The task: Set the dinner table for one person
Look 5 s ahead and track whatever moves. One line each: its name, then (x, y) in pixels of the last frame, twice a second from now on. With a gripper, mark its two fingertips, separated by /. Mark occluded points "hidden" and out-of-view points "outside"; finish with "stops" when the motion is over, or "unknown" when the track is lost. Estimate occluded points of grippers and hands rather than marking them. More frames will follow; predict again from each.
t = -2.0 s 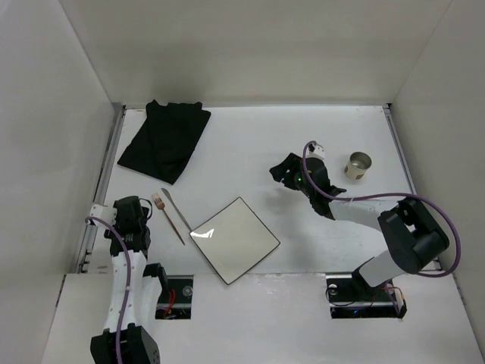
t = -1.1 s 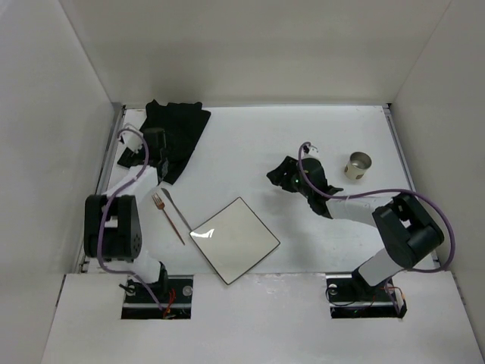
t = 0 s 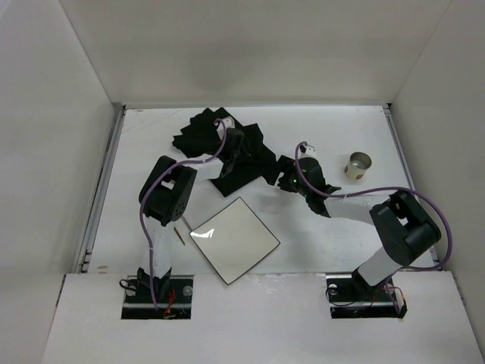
black cloth placemat: (227, 150) (229, 155) (228, 155) (228, 155) (242, 153) (252, 158) (254, 158) (253, 160) (251, 163) stops
robot's left gripper: (243, 154)/(246, 153) (225, 168)/(235, 164) (210, 189)/(220, 183) (216, 188)/(223, 184) (211, 185)/(213, 183) (199, 186)/(201, 185) (183, 187)/(190, 181) (210, 187)/(218, 182) (199, 191)/(207, 185) (217, 168)/(226, 162) (254, 145)/(258, 143)
robot's right gripper: (264, 173)/(278, 178) (270, 153)/(284, 159) (257, 129)/(270, 133) (258, 133)/(259, 133) (296, 129)/(296, 129) (319, 177)/(319, 177) (319, 169)/(329, 177) (295, 178)/(297, 179) (287, 190)/(290, 193) (299, 185)/(302, 186) (295, 191)/(295, 191)

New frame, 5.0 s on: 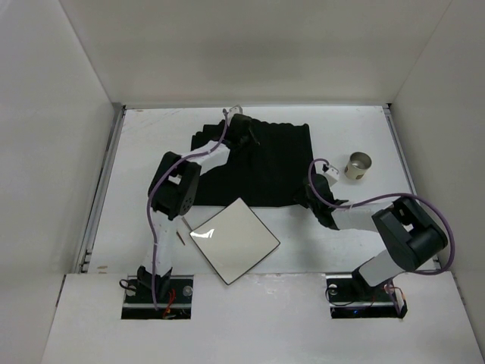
white square plate: (235, 240) (235, 240) (235, 240) (235, 240) (231, 240) (227, 240) (227, 239) (225, 237) (224, 215) (235, 185) (249, 166)
robot's left gripper: (254, 145)/(258, 143) (241, 147)/(249, 143) (223, 167)/(231, 162) (210, 187)/(218, 181) (204, 185)/(212, 179) (203, 183)/(211, 177) (201, 179)/(209, 173) (196, 175)/(204, 168) (191, 173)/(199, 166) (183, 167)/(190, 159) (176, 167)/(183, 158)
robot's right gripper: (295, 192)/(295, 192) (290, 188)/(299, 193) (279, 222)/(290, 224) (278, 238)/(289, 241) (265, 239)/(272, 241) (257, 240)/(258, 241) (258, 240)/(258, 240) (258, 233)/(258, 233) (256, 213)/(256, 213) (268, 183)/(268, 183) (279, 172)/(279, 172)

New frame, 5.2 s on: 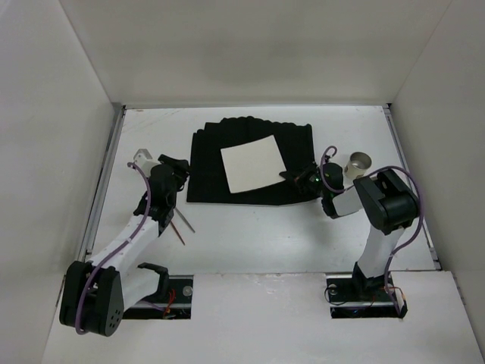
robot's left gripper: (178, 169)/(185, 161) (188, 181)/(196, 173) (186, 195)/(197, 187) (183, 199)/(195, 191) (187, 200)/(196, 194) (191, 198)/(193, 196) (183, 204)/(190, 199) (207, 187)/(216, 181) (225, 189)/(232, 184) (230, 184)/(232, 182) (225, 181)/(227, 179)
robot's right gripper: (280, 173)/(280, 173) (281, 168)/(281, 168) (285, 161)/(287, 169) (295, 173)/(301, 181) (304, 190)/(311, 196) (302, 197)/(302, 197) (300, 202)/(306, 206) (293, 200)/(303, 206) (282, 200)/(288, 203) (287, 203)/(289, 203) (289, 204)/(290, 204)

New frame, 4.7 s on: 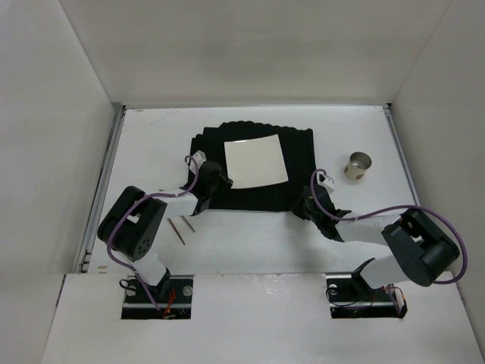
metal cup: (358, 165) (358, 165) (358, 165) (358, 165) (358, 165) (357, 166) (350, 162) (314, 136) (301, 136) stops
robot's left gripper: (229, 183)/(231, 181) (224, 180)/(226, 178) (216, 184)/(223, 179) (216, 175)/(226, 170) (219, 188)/(229, 185) (219, 188)/(230, 185) (220, 189)/(230, 186) (219, 189)/(229, 186) (218, 189)/(229, 185) (217, 188)/(227, 184) (200, 184)/(210, 179)
robot's right gripper: (288, 203)/(289, 203) (289, 204)/(290, 204) (289, 200)/(297, 206) (319, 180)/(319, 180) (369, 160)/(378, 169) (371, 163)/(376, 168) (370, 165)/(370, 165) (329, 128)/(330, 128) (311, 135)/(311, 135) (309, 135)/(311, 136) (313, 136)/(326, 142)

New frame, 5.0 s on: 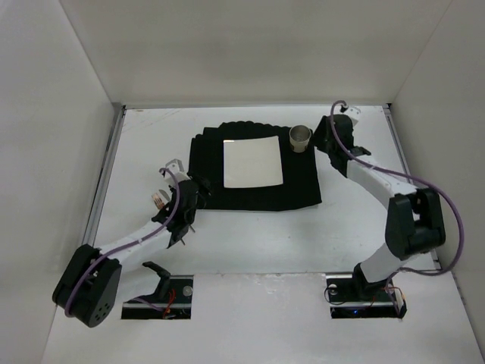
silver knife: (177, 210) (177, 210) (178, 211) (181, 202) (250, 174) (292, 169) (298, 172) (297, 177) stops
robot's left gripper: (198, 185)/(207, 180) (177, 212)/(184, 208) (180, 217)/(185, 213) (177, 212)/(179, 210) (255, 169)/(257, 169) (295, 172)/(298, 172) (299, 176)/(301, 176) (291, 182)/(294, 182) (298, 182)/(301, 182) (293, 184)/(299, 183) (260, 174)/(270, 171)
robot's right gripper: (314, 136)/(327, 142) (281, 185)/(282, 185) (280, 185)/(282, 185) (283, 183)/(292, 184) (318, 173)/(328, 179) (322, 175)/(332, 182) (321, 177)/(330, 184) (319, 178)/(329, 186) (319, 177)/(328, 185) (319, 177)/(328, 184) (320, 179)/(324, 182)

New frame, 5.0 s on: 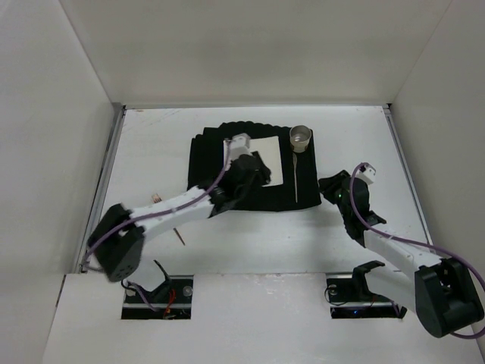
copper fork: (168, 218) (168, 218) (169, 219) (172, 211) (201, 183) (206, 177) (208, 175) stops
robot's left gripper: (260, 173)/(269, 171) (164, 215)/(172, 209) (168, 222)/(175, 218) (170, 220)/(172, 218) (203, 181)/(206, 180) (205, 179)/(208, 179) (208, 178)/(210, 178) (204, 177)/(213, 177) (175, 177)/(187, 170) (160, 200)/(170, 189) (160, 203)/(170, 192)
robot's right gripper: (320, 179)/(324, 182) (314, 181)/(317, 182) (310, 182)/(314, 184) (309, 182)/(313, 185) (309, 183)/(313, 186) (309, 183)/(313, 186) (307, 183)/(312, 186) (307, 183)/(313, 187) (312, 176)/(320, 182) (325, 173)/(333, 181) (324, 173)/(332, 181)

